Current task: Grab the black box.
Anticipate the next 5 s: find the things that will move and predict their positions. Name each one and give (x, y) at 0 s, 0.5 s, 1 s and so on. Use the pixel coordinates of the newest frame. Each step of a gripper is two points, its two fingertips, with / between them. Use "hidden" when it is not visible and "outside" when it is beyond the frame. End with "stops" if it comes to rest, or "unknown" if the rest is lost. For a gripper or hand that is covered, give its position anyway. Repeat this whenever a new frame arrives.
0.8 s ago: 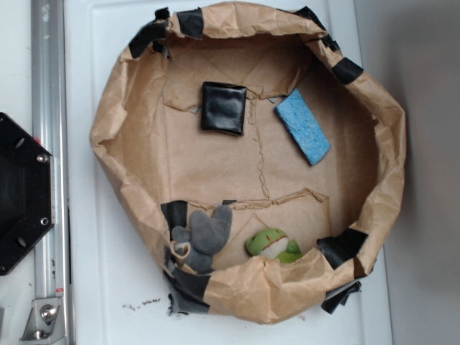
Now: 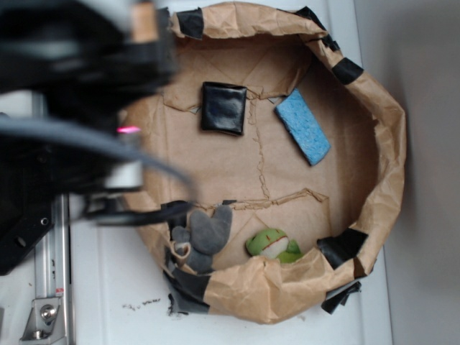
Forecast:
black box: (224, 108) (224, 108) (224, 108) hidden hidden hidden (221, 115) (231, 123) (242, 140) stops
black robot gripper: (108, 164)/(108, 83) (141, 159)/(141, 78) (194, 146)/(194, 75) (227, 135)/(228, 79) (222, 167)/(223, 111) (213, 188)/(215, 129) (214, 142)/(221, 88) (223, 148)/(231, 97) (231, 168)/(240, 115) (231, 167)/(240, 115) (225, 168)/(232, 113)

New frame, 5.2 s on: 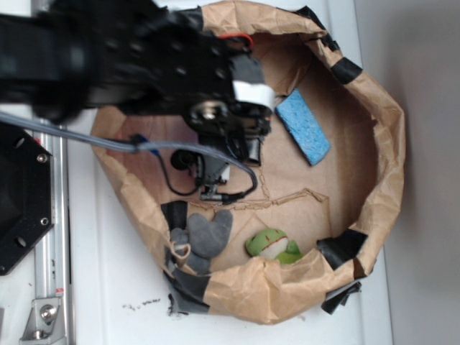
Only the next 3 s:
black box: (239, 139) (239, 139) (239, 141) (241, 143) (249, 143) (235, 148) (217, 140)
black robot gripper: (218, 170)/(224, 111) (200, 143)/(206, 90) (213, 152)/(216, 98) (234, 169)/(234, 112) (248, 170)/(243, 119) (232, 175)/(229, 126) (215, 168)/(212, 114)

